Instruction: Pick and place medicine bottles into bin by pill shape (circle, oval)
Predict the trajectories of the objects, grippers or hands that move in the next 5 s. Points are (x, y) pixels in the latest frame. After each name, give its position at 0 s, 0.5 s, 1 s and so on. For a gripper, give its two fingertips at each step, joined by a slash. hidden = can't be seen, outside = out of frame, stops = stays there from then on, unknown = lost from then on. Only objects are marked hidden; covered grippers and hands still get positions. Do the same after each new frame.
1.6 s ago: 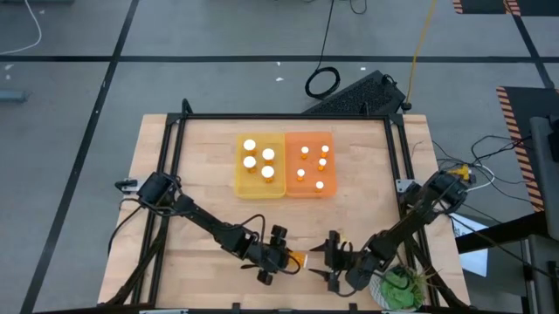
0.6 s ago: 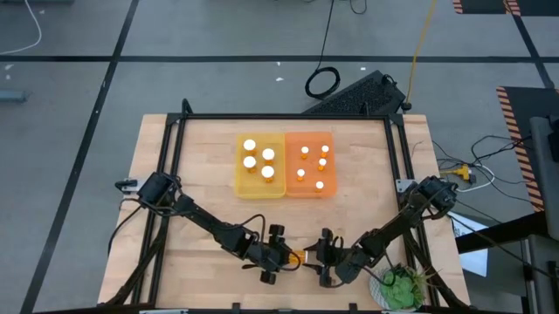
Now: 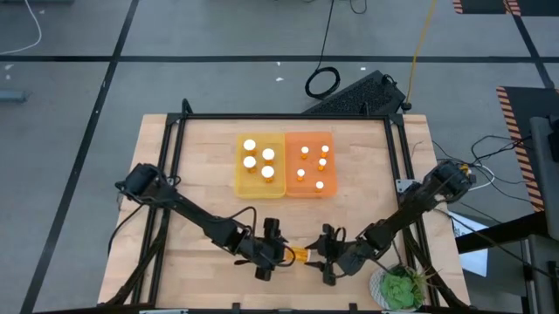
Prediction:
large amber pill bottle with white cap: (299, 255) (302, 243) (305, 232) (301, 227) (299, 228) (298, 226) (299, 224) (296, 217) (293, 208) (290, 200) (293, 201)
robot's left gripper: (287, 242)/(285, 259) (290, 238)/(288, 257) (289, 221)/(288, 242) (294, 212)/(294, 236) (292, 211)/(292, 233) (292, 215)/(292, 230) (292, 216)/(292, 229) (285, 211)/(285, 224) (275, 201)/(277, 215) (286, 195)/(287, 209) (295, 199)/(296, 214)
robot's right gripper: (304, 263)/(305, 250) (311, 255)/(312, 242) (312, 242)/(313, 230) (308, 234)/(308, 222) (307, 234)/(306, 221) (304, 234)/(303, 221) (303, 232)/(302, 218) (310, 238)/(307, 216) (310, 234)/(309, 213) (303, 220)/(302, 197) (299, 219)/(297, 195)

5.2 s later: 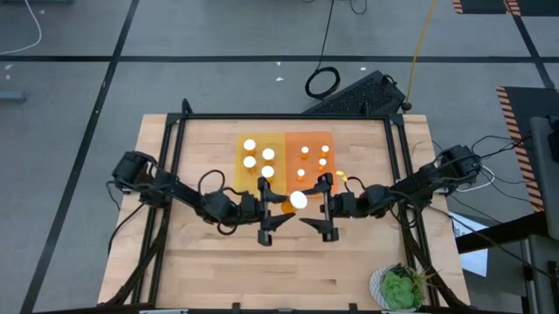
large amber pill bottle with white cap: (294, 202) (295, 202) (294, 205) (294, 206) (294, 206) (294, 207) (290, 199) (284, 199) (272, 209) (266, 212) (265, 212)
robot's left gripper: (295, 199)/(296, 214) (296, 199)/(297, 214) (295, 200)/(296, 215) (295, 203)/(296, 218) (296, 201)/(297, 220) (296, 202)/(297, 229) (271, 188)/(274, 214) (261, 190)/(263, 215) (262, 194)/(262, 218) (260, 199)/(260, 223) (264, 196)/(263, 219)
robot's right gripper: (300, 218)/(298, 194) (296, 217)/(295, 194) (293, 214)/(292, 198) (289, 214)/(289, 199) (289, 214)/(288, 199) (292, 214)/(291, 200) (290, 207)/(292, 194) (282, 203)/(285, 192) (271, 213)/(273, 202) (264, 218)/(266, 207) (264, 217)/(266, 206)

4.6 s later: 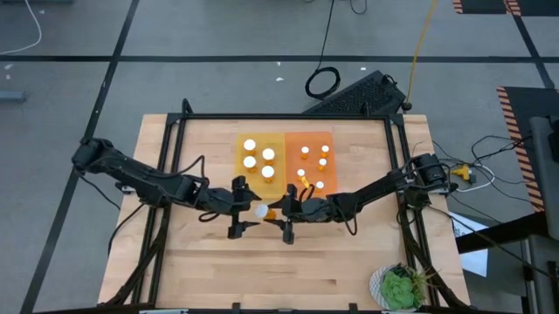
large amber pill bottle with white cap: (266, 213) (265, 212) (264, 212) (264, 211) (264, 211) (259, 200) (255, 189) (251, 178) stops
robot's left gripper: (261, 199)/(260, 222) (262, 197)/(260, 219) (267, 199)/(265, 221) (266, 202)/(265, 218) (266, 203)/(265, 217) (265, 203)/(263, 216) (257, 197)/(256, 210) (253, 171)/(254, 184) (245, 162)/(248, 174) (245, 168)/(248, 179) (248, 171)/(251, 183)
robot's right gripper: (264, 218)/(266, 207) (264, 217)/(266, 206) (264, 217)/(266, 206) (264, 217)/(266, 206) (264, 217)/(266, 206) (269, 221)/(272, 202) (296, 228)/(296, 207) (304, 236)/(303, 215) stops

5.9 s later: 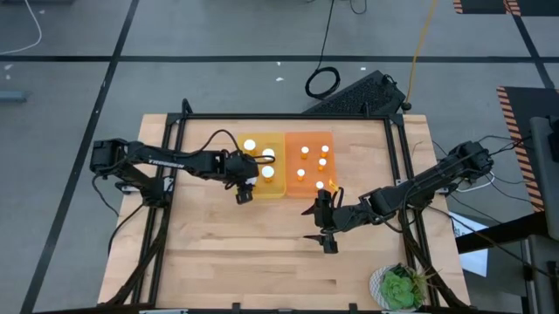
robot's left gripper: (251, 173)/(253, 185) (251, 170)/(254, 186) (247, 165)/(250, 179) (238, 163)/(241, 175) (245, 172)/(247, 180) (244, 175)/(245, 180) (240, 177)/(240, 178) (231, 181)/(231, 181) stops
robot's right gripper: (304, 235)/(302, 215) (304, 235)/(302, 215) (301, 231)/(300, 213) (311, 211)/(311, 210) (328, 199)/(328, 199) (335, 189)/(335, 189) (337, 191)/(337, 191) (340, 190)/(340, 190) (342, 187)/(342, 187) (347, 179)/(347, 179) (349, 186)/(349, 186)

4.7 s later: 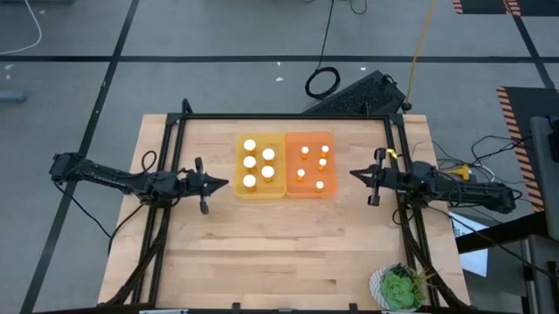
robot's right gripper: (349, 174)/(349, 174) (350, 190)/(350, 190) stops

